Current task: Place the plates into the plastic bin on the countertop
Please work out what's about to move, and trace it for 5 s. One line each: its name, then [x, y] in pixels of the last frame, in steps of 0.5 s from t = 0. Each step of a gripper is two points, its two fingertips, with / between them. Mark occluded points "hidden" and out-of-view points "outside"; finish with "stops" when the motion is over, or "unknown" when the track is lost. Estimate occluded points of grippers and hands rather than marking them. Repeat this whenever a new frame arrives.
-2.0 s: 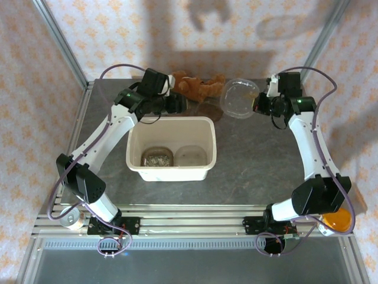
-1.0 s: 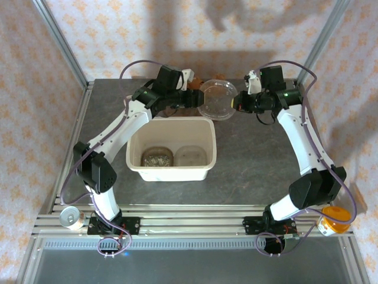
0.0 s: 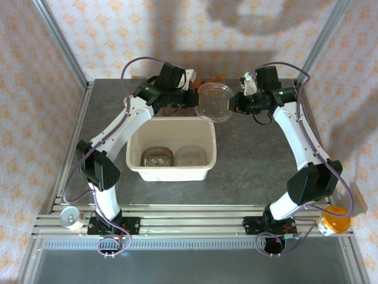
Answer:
clear plastic plate: [214, 102] [204, 117] [195, 131] [185, 145] [187, 150] [190, 154] stops
robot's left gripper: [198, 100]/[198, 100] [188, 105]/[188, 105] [167, 130]/[167, 130] [169, 142]/[169, 142] [174, 147]/[174, 147] [176, 150]/[176, 150] [176, 153]/[176, 153] [176, 154]/[176, 154] [171, 147]/[178, 147] [161, 128]/[172, 128] [123, 123]/[136, 119]
robot's right gripper: [228, 107]/[230, 107] [223, 102]/[242, 104] [228, 101]/[246, 105] [227, 107]/[246, 111] [228, 112]/[247, 117] [228, 114]/[247, 118] [228, 114]/[246, 118] [227, 115]/[246, 119] [227, 115]/[245, 120] [229, 116]/[247, 121] [221, 125]/[239, 130]

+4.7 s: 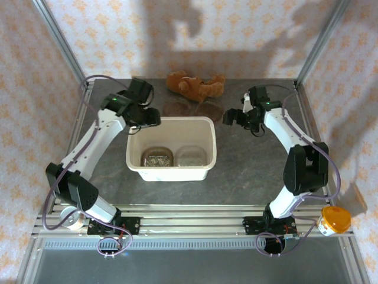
brown translucent plate: [209, 112] [209, 112] [209, 112] [209, 112] [208, 111] [204, 114] [220, 122] [233, 105] [223, 104] [212, 103] [208, 104]
robot's left gripper: [143, 124]/[156, 121] [125, 127]/[138, 123] [127, 127]/[139, 122] [131, 125]/[143, 120] [136, 125]/[148, 119] [137, 123]/[150, 118] [144, 120]/[156, 115] [156, 112]/[169, 108] [174, 98]/[187, 97] [183, 99]/[196, 99] [188, 102]/[196, 102]
robot's right gripper: [226, 122]/[244, 127] [219, 121]/[235, 126] [216, 112]/[227, 117] [216, 111]/[223, 114] [219, 112]/[222, 114] [218, 115]/[219, 115] [233, 122]/[233, 122] [248, 107]/[248, 107] [237, 92]/[237, 92] [226, 100]/[226, 100] [225, 102]/[225, 102]

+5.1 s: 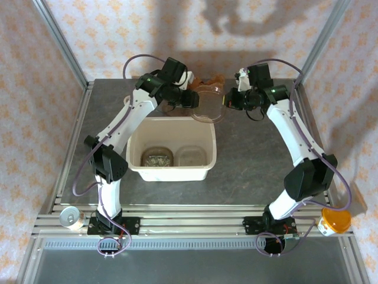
brown translucent plate: [208, 104] [207, 104] [207, 105] [206, 106] [204, 108] [199, 119] [193, 133] [187, 146] [188, 152] [190, 154] [190, 156]
robot's left gripper: [189, 104]/[196, 103] [191, 105]/[196, 105] [189, 105]/[196, 105] [191, 105]/[193, 105] [192, 105]/[192, 105] [177, 112]/[177, 112] [166, 141]/[166, 141] [174, 146]/[174, 146] [176, 153]/[176, 153] [177, 157]/[177, 157] [174, 156]/[179, 155]
robot's right gripper: [225, 102]/[225, 102] [224, 102]/[224, 102] [224, 102]/[224, 102] [224, 103]/[224, 103] [217, 103]/[228, 105] [217, 100]/[235, 103] [221, 100]/[240, 104] [221, 105]/[240, 109] [222, 106]/[240, 111] [222, 110]/[240, 114] [220, 113]/[239, 118]

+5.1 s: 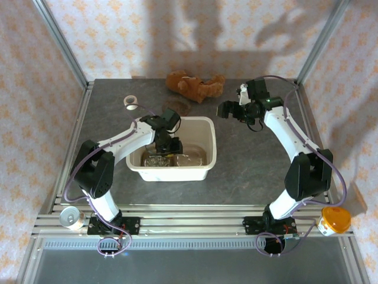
clear plastic plate: [191, 156] [191, 156] [191, 156] [191, 156] [194, 156] [200, 157] [216, 156] [226, 153] [229, 152] [226, 152] [224, 153]
brown translucent plate: [190, 156] [190, 156] [190, 156] [190, 156] [194, 156] [199, 157] [216, 156] [226, 153] [229, 152] [226, 152] [224, 152]
white plastic bin: [171, 148] [171, 148] [171, 148] [171, 148] [175, 148] [182, 149] [201, 147] [213, 144] [215, 143] [212, 143] [210, 143]
dark smoky plate: [157, 158] [157, 158] [157, 158] [157, 158] [160, 158] [166, 159] [183, 157] [193, 152] [196, 151] [193, 151] [191, 152]
robot's left gripper: [172, 155]/[179, 154] [167, 137]/[180, 135] [122, 129]/[137, 125] [117, 134]/[132, 130] [129, 137]/[142, 133] [142, 140]/[155, 137] [163, 138]/[175, 135] [161, 120]/[173, 117] [157, 117]/[167, 109] [164, 118]/[171, 109] [165, 115]/[172, 107]
robot's right gripper: [220, 114]/[238, 118] [218, 114]/[236, 118] [211, 116]/[228, 119] [208, 127]/[222, 126] [210, 130]/[220, 130] [219, 130]/[224, 130] [239, 130]/[243, 130] [252, 129]/[257, 129] [250, 127]/[258, 127] [243, 124]/[251, 125] [238, 124]/[250, 125]

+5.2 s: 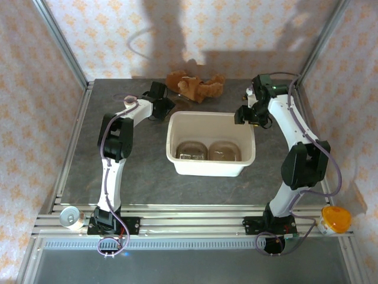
brown translucent plate: [179, 105] [180, 104] [175, 99] [170, 95] [164, 90] [198, 106] [215, 131] [224, 142] [227, 141] stops
robot's left gripper: [165, 115]/[172, 107] [168, 112]/[169, 111] [170, 113]/[170, 113] [156, 107]/[156, 107] [148, 94]/[148, 94] [182, 101]/[182, 101] [202, 129]/[202, 129] [210, 138]/[210, 138] [215, 136]/[215, 136] stops
robot's right gripper: [238, 123]/[250, 124] [241, 121]/[255, 122] [241, 125]/[255, 126] [244, 120]/[259, 122] [248, 115]/[262, 117] [257, 113]/[272, 117] [263, 122]/[278, 128] [264, 125]/[279, 131] [265, 127]/[280, 133] [263, 129]/[278, 135] [260, 131]/[275, 137]

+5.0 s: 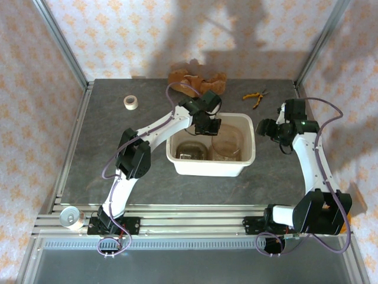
brown translucent plate: [227, 141] [228, 143] [228, 143] [226, 147] [226, 150] stops
robot's left gripper: [214, 134]/[214, 134] [215, 136]/[215, 136] [215, 136]/[215, 136] [213, 143]/[213, 143] [213, 147]/[213, 147] [213, 152]/[213, 152] [212, 153]/[212, 153] [207, 150]/[215, 149] [200, 125]/[212, 125] [136, 106]/[157, 102] [99, 138]/[121, 132]
robot's right gripper: [260, 131]/[275, 137] [260, 131]/[274, 137] [259, 131]/[273, 137] [258, 132]/[272, 138] [258, 132]/[272, 138] [258, 132]/[272, 138] [258, 132]/[272, 139] [258, 132]/[272, 138] [259, 131]/[276, 138] [266, 121]/[287, 129] [273, 143]/[292, 153]

